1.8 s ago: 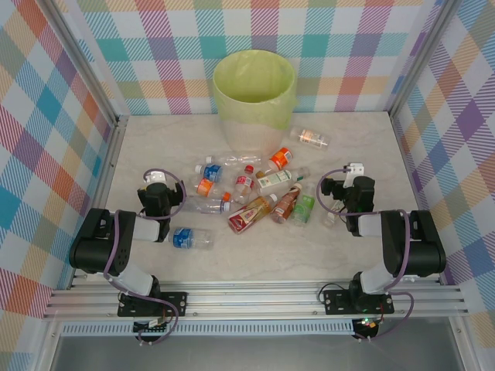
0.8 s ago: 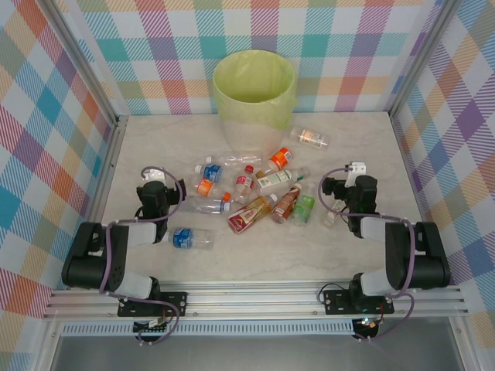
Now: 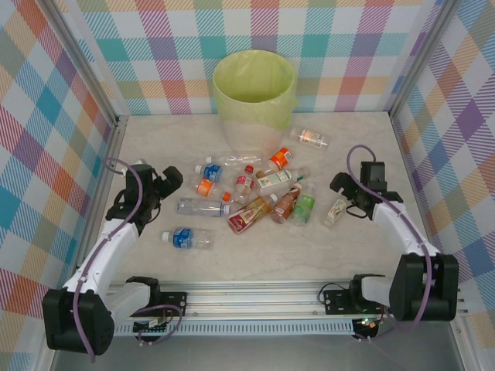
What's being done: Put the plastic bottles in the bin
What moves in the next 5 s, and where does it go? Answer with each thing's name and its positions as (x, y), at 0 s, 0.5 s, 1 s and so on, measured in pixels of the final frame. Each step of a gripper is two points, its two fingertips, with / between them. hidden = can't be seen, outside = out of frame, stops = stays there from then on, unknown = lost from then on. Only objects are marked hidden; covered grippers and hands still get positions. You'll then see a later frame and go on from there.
small clear bottle with pale label: (335, 211) (336, 205) (337, 198) hidden hidden hidden hidden hidden hidden hidden hidden
water bottle with blue label: (189, 238) (189, 238) (189, 238) (189, 238) (189, 238) (190, 238) (191, 237) (193, 236) (186, 214) (203, 132) (217, 70)
robot's left gripper: (153, 190)/(174, 174) (163, 197)/(184, 181) (159, 204)/(180, 187) (164, 216)/(185, 199) (154, 230)/(177, 211) (164, 242)/(185, 220) (178, 256)/(191, 231) (188, 244)/(193, 227) (182, 220)/(191, 207) (197, 134)/(209, 126) (206, 61)/(221, 55)
robot's right gripper: (338, 183)/(361, 198) (324, 203)/(342, 216) (328, 192)/(340, 199) (294, 85)/(305, 85) (263, 73)/(279, 70) (272, 92)/(295, 87) (305, 157)/(330, 152) (317, 160)/(344, 158) (314, 156)/(340, 156) (312, 153)/(337, 156) (314, 156)/(338, 160)

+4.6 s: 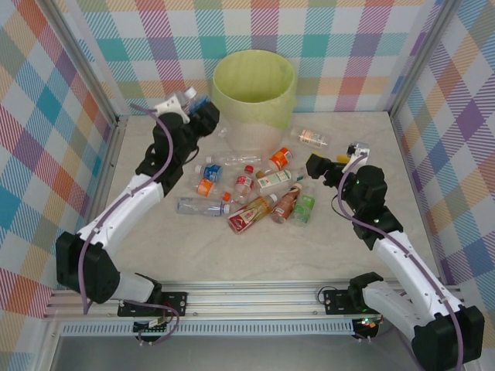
water bottle with blue label: (207, 113) (219, 59) hidden hidden hidden hidden hidden hidden hidden hidden hidden
bottle with green label: (304, 206) (304, 206) (304, 206) (304, 206) (304, 206) (304, 206) (305, 206) (308, 206) (313, 188) (305, 147) (276, 84)
robot's left gripper: (200, 113)/(213, 106) (209, 60)/(224, 54) (209, 66)/(225, 61) (202, 84)/(228, 76) (205, 87)/(233, 82) (195, 102)/(224, 97) (196, 111)/(220, 99) (195, 137)/(216, 123) (175, 161)/(196, 145) (173, 176)/(194, 160) (172, 185)/(193, 168)
robot's right gripper: (312, 153)/(337, 156) (315, 157)/(339, 161) (326, 160)/(350, 165) (326, 163)/(350, 168) (319, 170)/(343, 179) (306, 193)/(328, 206) (297, 202)/(317, 213) (301, 205)/(318, 213) (310, 198)/(323, 203) (300, 155)/(312, 157) (264, 85)/(277, 82)

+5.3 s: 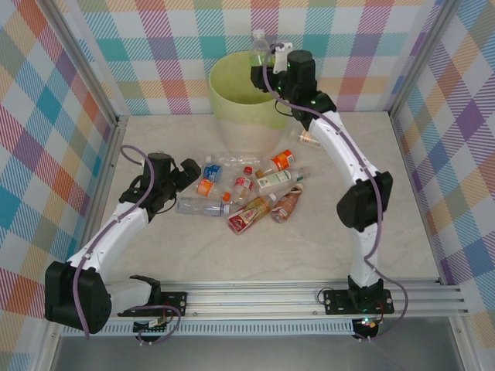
bottle with green label: (261, 60) (262, 71) hidden hidden hidden hidden hidden hidden hidden hidden hidden
bluish clear bottle with white cap: (203, 207) (203, 207) (203, 207) (203, 207) (203, 207) (203, 207) (203, 207) (200, 208) (196, 185) (200, 133) (215, 81)
robot's left gripper: (172, 185)/(193, 168) (171, 186)/(191, 170) (171, 187)/(191, 170) (172, 193)/(192, 175) (172, 206)/(188, 184) (180, 218)/(191, 193) (190, 219)/(199, 198) (195, 212)/(201, 199) (182, 186)/(189, 177) (196, 114)/(204, 107) (203, 71)/(213, 65)
robot's right gripper: (255, 68)/(268, 66) (255, 80)/(271, 78) (254, 82)/(273, 78) (258, 77)/(279, 71) (270, 120)/(295, 114) (276, 149)/(302, 146) (276, 148)/(302, 149) (279, 150)/(304, 152) (281, 150)/(306, 152) (280, 144)/(305, 147) (284, 143)/(310, 146)

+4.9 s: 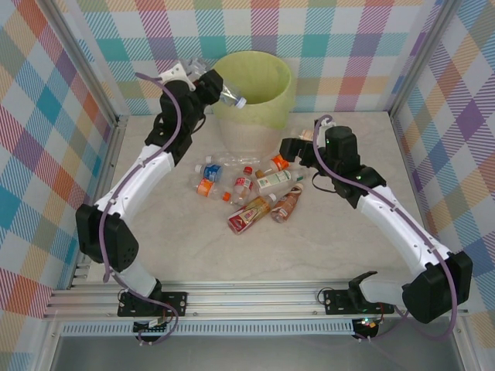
bluish clear bottle with white cap: (213, 82) (219, 75) (234, 99) stops
brown drink bottle: (286, 204) (286, 204) (286, 204) (286, 204) (286, 204) (288, 204) (291, 205) (296, 202) (307, 187) (301, 147) (290, 100)
robot's left gripper: (204, 78)/(214, 72) (207, 72)/(218, 65) (206, 74)/(225, 63) (201, 88)/(227, 75) (195, 109)/(220, 98) (190, 155)/(214, 145) (181, 183)/(204, 172) (179, 188)/(201, 175) (179, 190)/(200, 178) (183, 194)/(203, 180) (183, 192)/(203, 178)
robot's right gripper: (284, 143)/(310, 146) (285, 144)/(310, 147) (285, 144)/(311, 148) (285, 149)/(311, 153) (289, 164)/(314, 172) (288, 192)/(309, 204) (280, 202)/(297, 215) (285, 208)/(297, 217) (295, 197)/(306, 205) (296, 160)/(310, 164) (285, 100)/(299, 102)

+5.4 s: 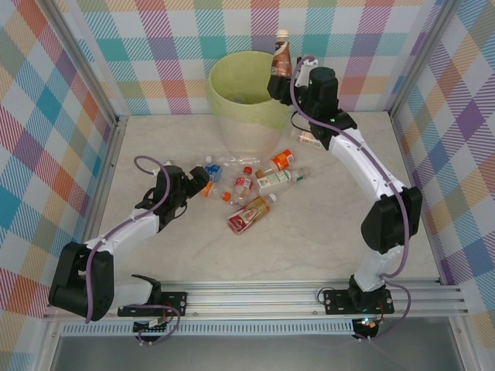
brown drink bottle: (281, 63) (268, 79) (255, 95) (250, 99) stops
clear bottle with orange cap and label: (209, 189) (209, 189) (209, 189) (209, 189) (209, 189) (208, 190) (208, 191) (207, 185) (209, 145) (212, 84) (222, 70)
robot's left gripper: (183, 189)/(202, 173) (179, 190)/(198, 174) (179, 190)/(198, 174) (182, 193)/(200, 175) (192, 200)/(209, 183) (194, 194)/(211, 180) (198, 192)/(208, 184) (197, 189)/(207, 181) (198, 154)/(208, 147) (197, 78)/(208, 74) (214, 64)/(226, 61)
robot's right gripper: (272, 79)/(286, 80) (266, 81)/(282, 83) (265, 85)/(283, 87) (277, 130)/(297, 131) (293, 153)/(316, 158) (310, 150)/(334, 159) (307, 154)/(332, 159) (303, 156)/(328, 159) (318, 155)/(343, 165) (321, 157)/(346, 168) (322, 161)/(347, 172)

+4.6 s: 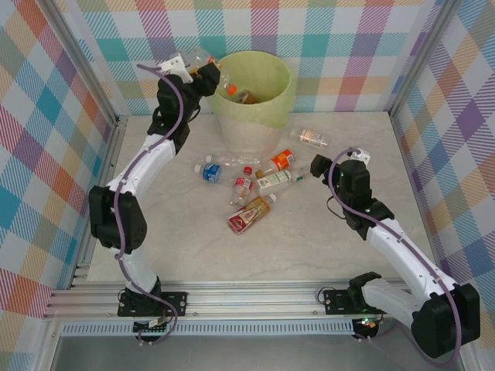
clear bottle with orange cap and label: (212, 71) (225, 70) (242, 95) (237, 100) (231, 101) stops
square bottle with white label: (280, 181) (280, 181) (280, 181) (280, 181) (280, 181) (280, 181) (282, 182) (290, 185) (297, 175) (304, 157) (290, 121)
robot's left gripper: (201, 68)/(212, 64) (216, 66)/(228, 63) (229, 73)/(252, 69) (229, 78)/(251, 70) (223, 72)/(243, 60) (197, 107)/(220, 96) (180, 139)/(202, 124) (174, 147)/(195, 130) (171, 155)/(192, 138) (175, 173)/(196, 157) (182, 186)/(201, 170)
robot's right gripper: (321, 158)/(346, 169) (322, 161)/(347, 172) (320, 163)/(346, 173) (309, 170)/(331, 184) (293, 177)/(310, 195) (271, 171)/(287, 189) (271, 177)/(290, 193) (281, 187)/(302, 199) (286, 188)/(299, 195) (293, 169)/(307, 172) (280, 136)/(293, 133)

